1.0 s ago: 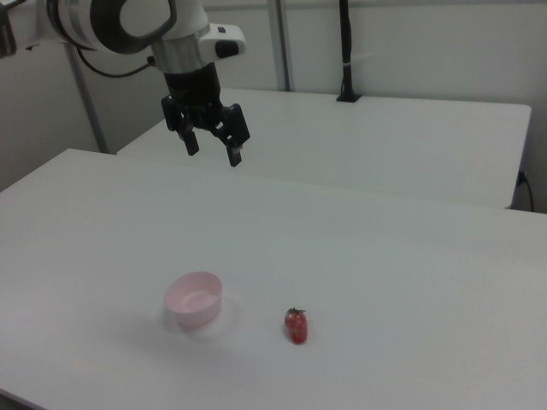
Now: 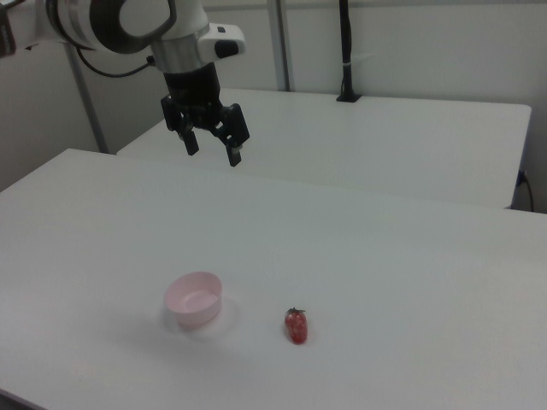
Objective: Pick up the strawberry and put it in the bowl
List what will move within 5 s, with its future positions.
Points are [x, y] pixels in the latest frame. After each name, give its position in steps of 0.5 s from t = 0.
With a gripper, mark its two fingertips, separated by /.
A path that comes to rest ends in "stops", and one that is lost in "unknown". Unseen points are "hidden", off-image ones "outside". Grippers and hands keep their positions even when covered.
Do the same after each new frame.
red strawberry: [296, 325] [296, 325] [296, 325] [296, 325] [296, 325] [296, 325] [296, 325] [289, 318] [283, 309] [276, 300] [247, 300]
gripper: [236, 163]/[197, 154] [233, 162]/[194, 152] [233, 160]/[194, 151] [232, 160]/[193, 151] [247, 170]/[199, 168] [268, 239]/[219, 239] [298, 282]/[252, 283] [320, 319]/[276, 318] [310, 330]/[287, 329] [292, 310]/[272, 310] [217, 267]/[198, 267]

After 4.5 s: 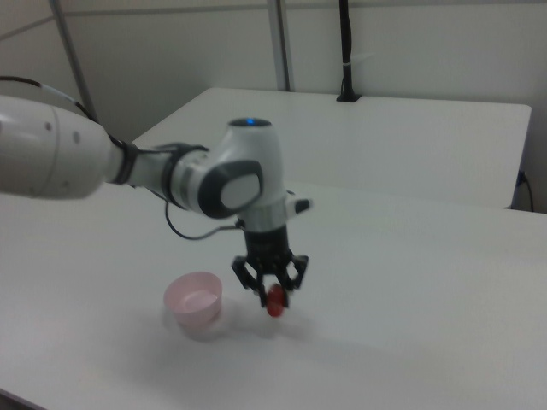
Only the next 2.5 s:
red strawberry: [275, 300] [245, 300] [214, 300] [189, 300] stops
gripper: [289, 306]/[268, 306] [214, 268]/[195, 268] [200, 290]/[181, 289] [214, 263]/[176, 260] [203, 192]/[167, 185] [219, 168]/[180, 159]

